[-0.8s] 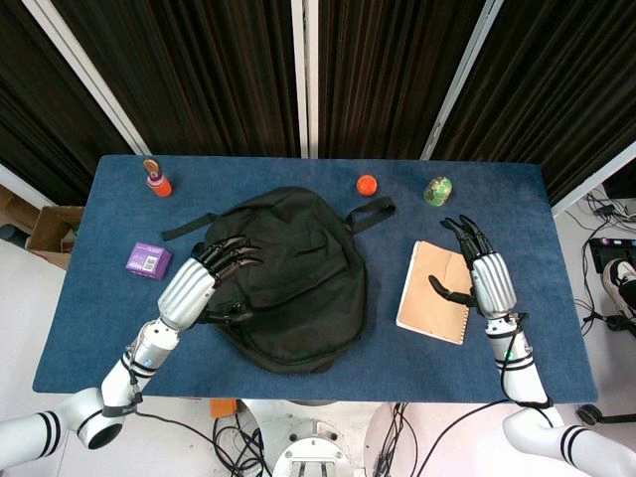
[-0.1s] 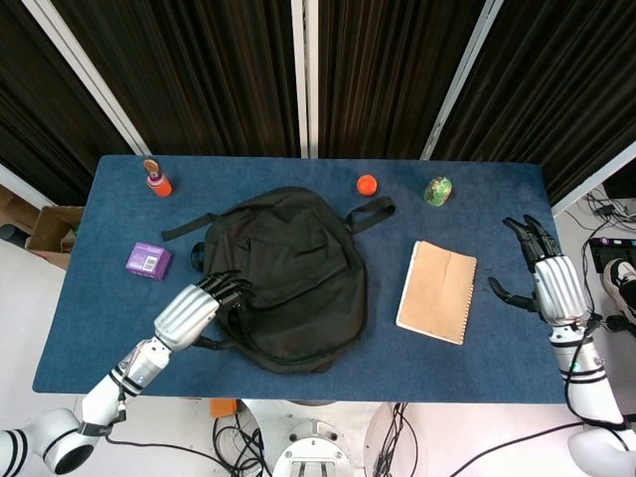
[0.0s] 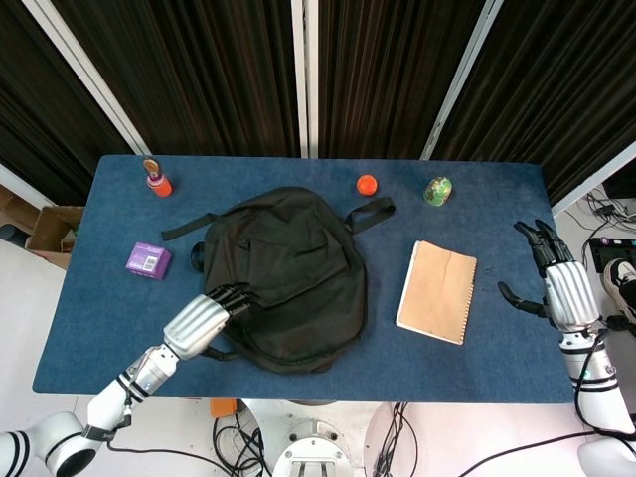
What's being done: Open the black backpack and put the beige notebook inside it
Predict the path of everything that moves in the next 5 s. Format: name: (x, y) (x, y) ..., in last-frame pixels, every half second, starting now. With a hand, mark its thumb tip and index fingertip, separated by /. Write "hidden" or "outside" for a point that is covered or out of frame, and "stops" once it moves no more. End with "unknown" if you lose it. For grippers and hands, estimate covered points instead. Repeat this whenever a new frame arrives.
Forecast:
beige spiral notebook: (436, 292) (436, 292) (436, 292) (436, 292) (436, 292) (436, 292) (434, 291) (425, 284) (411, 265) (402, 247) (399, 242)
left robot hand: (237, 356)/(258, 304) (268, 347)/(290, 312) (281, 332)/(298, 311) (273, 313)/(283, 291) (260, 287)/(265, 262) (256, 271)/(256, 247) (257, 275)/(256, 249) (257, 276)/(256, 252) (257, 277)/(256, 252) (254, 275)/(253, 250) (251, 273)/(250, 249)
right robot hand: (499, 283)/(515, 225) (501, 290)/(517, 232) (502, 293)/(518, 235) (499, 300)/(510, 243) (496, 322)/(486, 271) (484, 329)/(460, 289) (461, 311)/(442, 278) (443, 305)/(424, 278) (418, 289)/(401, 265) (399, 271)/(386, 251) (392, 266)/(385, 250)

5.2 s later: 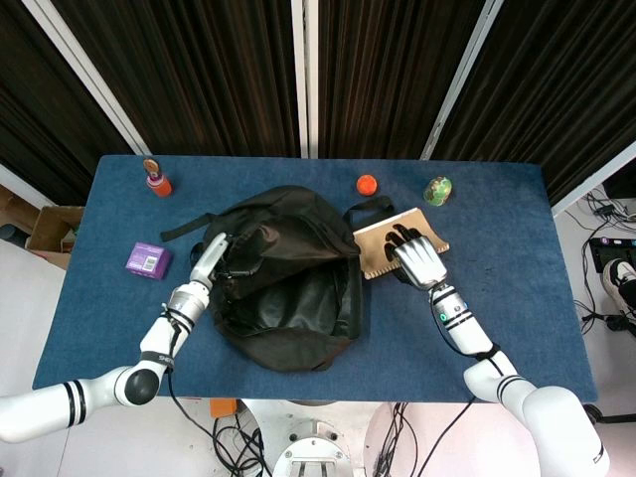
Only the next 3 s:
beige spiral notebook: (399, 242) (406, 259) (394, 288) (349, 303) (311, 296) (298, 282) (300, 278)
left robot hand: (249, 272)/(248, 248) (246, 275)/(246, 250) (249, 272)/(248, 248) (248, 267)/(246, 244) (244, 269)/(242, 244) (241, 272)/(240, 248) (237, 272)/(236, 247)
right robot hand: (392, 266)/(387, 251) (404, 277)/(399, 266) (405, 308)/(397, 299) (370, 322)/(362, 312) (324, 309)/(315, 298) (312, 293)/(304, 281) (319, 280)/(306, 261)

